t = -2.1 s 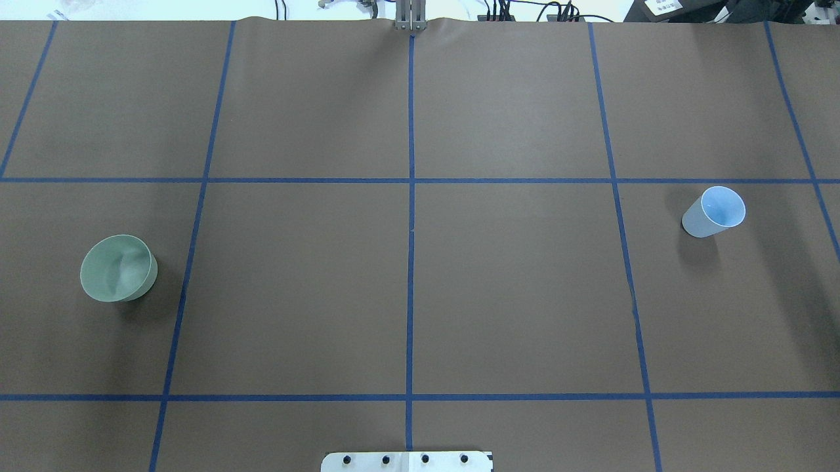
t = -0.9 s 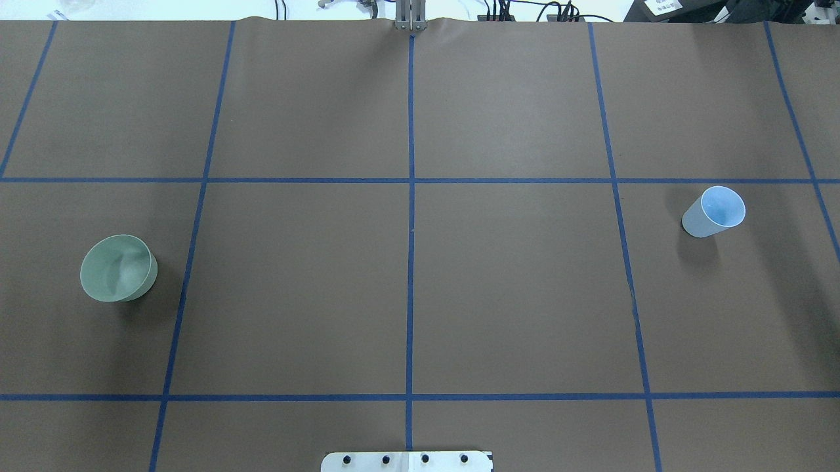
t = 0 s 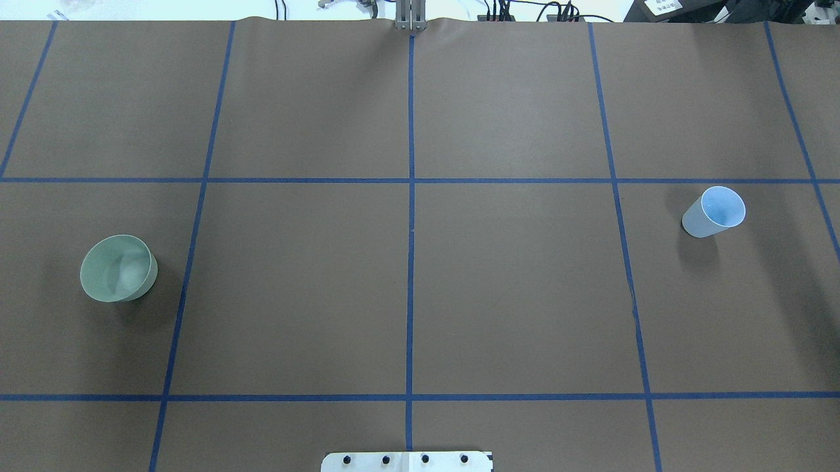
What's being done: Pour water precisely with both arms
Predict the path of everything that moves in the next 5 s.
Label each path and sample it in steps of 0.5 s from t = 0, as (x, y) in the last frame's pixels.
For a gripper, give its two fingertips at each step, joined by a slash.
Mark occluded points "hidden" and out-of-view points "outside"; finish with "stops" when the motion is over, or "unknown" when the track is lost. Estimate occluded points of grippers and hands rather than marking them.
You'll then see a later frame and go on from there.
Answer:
pale green bowl: (119, 269) (119, 269) (119, 269) (119, 269) (130, 265) (162, 254) (194, 242) (267, 239) (362, 239) (403, 243) (410, 248)
robot's left gripper: outside outside/(0, 179) (47, 216)/(88, 221) (79, 252)/(118, 259) (88, 270)/(98, 272) (96, 269)/(96, 269) (134, 242)/(136, 242) (235, 236)/(236, 236) (338, 234)/(339, 234) (377, 243)/(378, 243) (376, 247)/(386, 247)

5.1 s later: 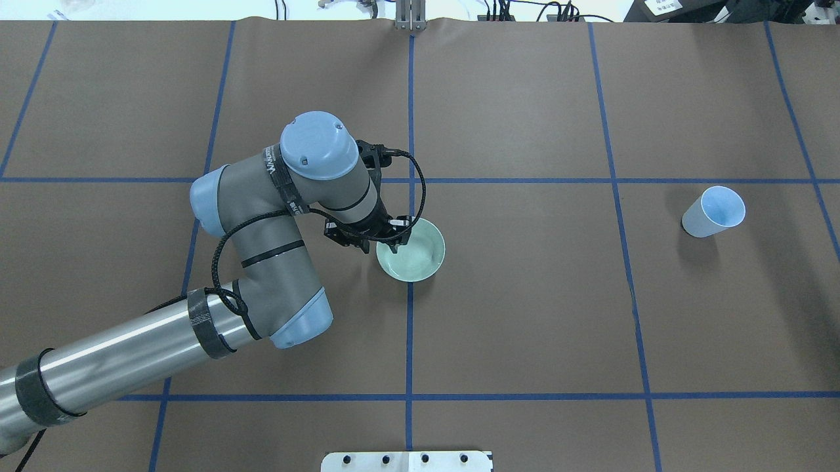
robot's left gripper: (372, 247)/(391, 247) (342, 219)/(392, 218) (233, 183)/(286, 192) (55, 125)/(107, 146) outside outside stops
robot's right gripper: outside outside outside outside (810, 157)/outside (755, 164)/(815, 181) (702, 188)/(758, 212) (680, 201)/(729, 229) (672, 211)/(716, 242) (683, 214)/(723, 247) (697, 197)/(734, 230)

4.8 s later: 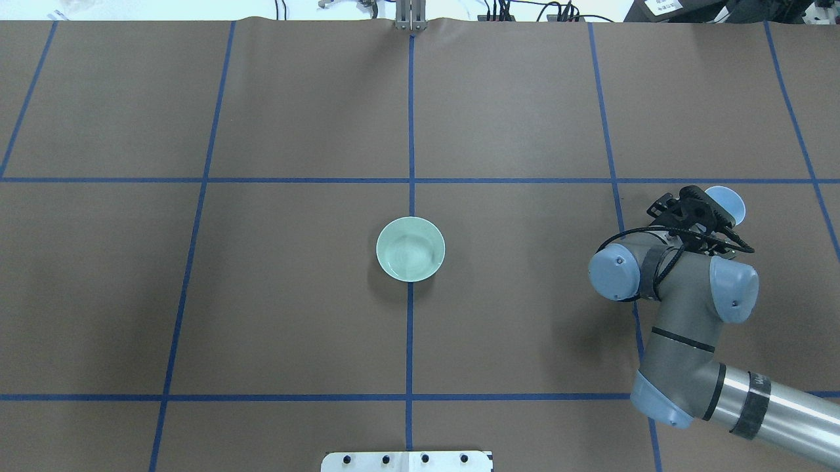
light blue cup: (713, 212) (717, 208) (718, 204) (716, 181) (697, 162) (643, 165) (576, 178) (527, 200) (495, 216) (475, 228) (455, 239)
robot's right gripper: (692, 204)/(729, 237) (704, 192)/(741, 226) (709, 190)/(741, 218) (707, 169)/(738, 192) (687, 147)/(725, 166) (616, 158)/(656, 172) (549, 171)/(590, 174) (498, 200)/(536, 188) (463, 243)/(496, 221) (450, 269)/(479, 242) (429, 263)/(459, 237)

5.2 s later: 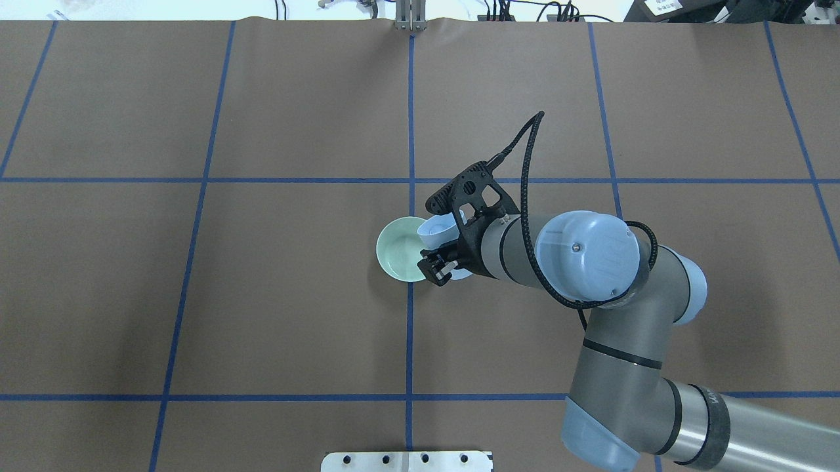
light blue cup: (445, 245) (443, 249) (441, 252) (439, 256) (440, 261) (431, 253) (418, 241) (404, 229) (414, 209) (439, 183) (499, 162)
robot's right gripper: (426, 255)/(457, 229) (424, 250)/(456, 225) (423, 257)/(454, 233) (419, 264)/(450, 240) (422, 270)/(453, 246) (420, 273)/(452, 248) (411, 267)/(442, 243) (382, 241)/(418, 223) (376, 208)/(417, 200) (404, 184)/(447, 185) (473, 154)/(513, 164)

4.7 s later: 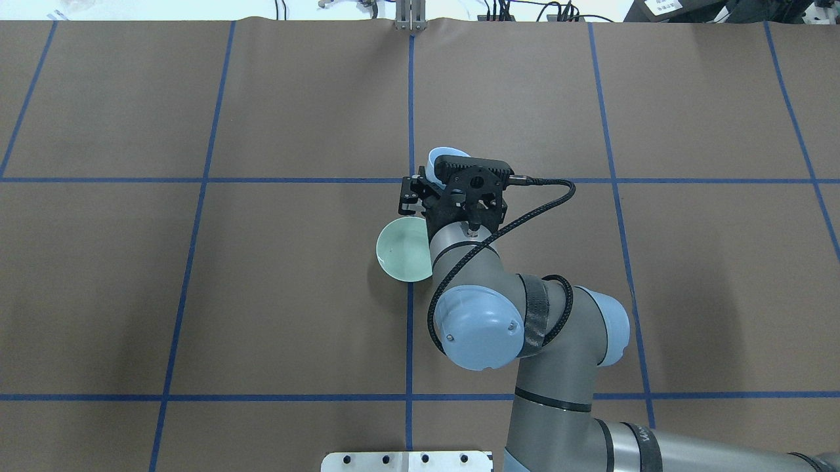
light blue cup: (448, 174) (530, 155) (627, 137) (689, 161) (709, 176) (715, 182) (708, 188) (703, 192) stops
robot's right gripper: (425, 171)/(467, 176) (506, 144)/(545, 156) (606, 125)/(643, 141) (675, 147)/(711, 165) (698, 166)/(733, 183) (704, 169)/(738, 185) (691, 171)/(737, 194) (678, 181)/(724, 203) (654, 198)/(701, 219) (627, 210)/(676, 233) (583, 197)/(635, 217)

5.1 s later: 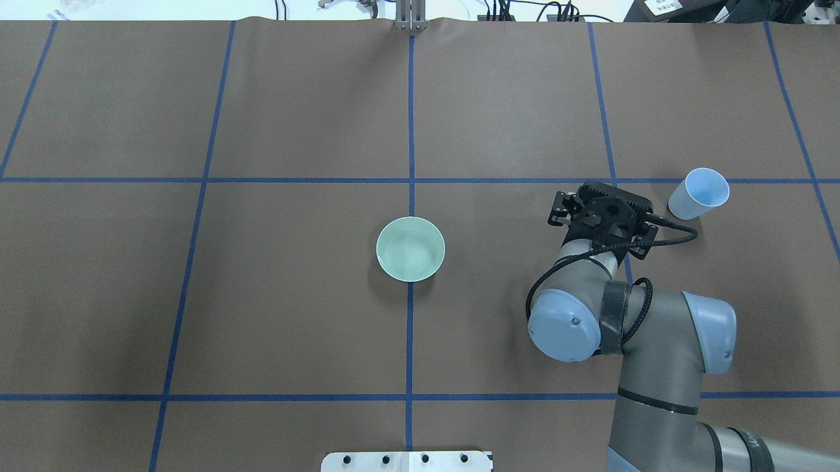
robot's left gripper: outside outside outside outside outside outside outside (16, 107)/(71, 101) (149, 145)/(204, 139) (240, 197)/(294, 193) (296, 222)/(346, 217)
robot's right gripper: (583, 190)/(637, 209) (604, 138)/(663, 151) (662, 86)/(728, 90) (778, 39)/outside outside outside outside outside outside stops

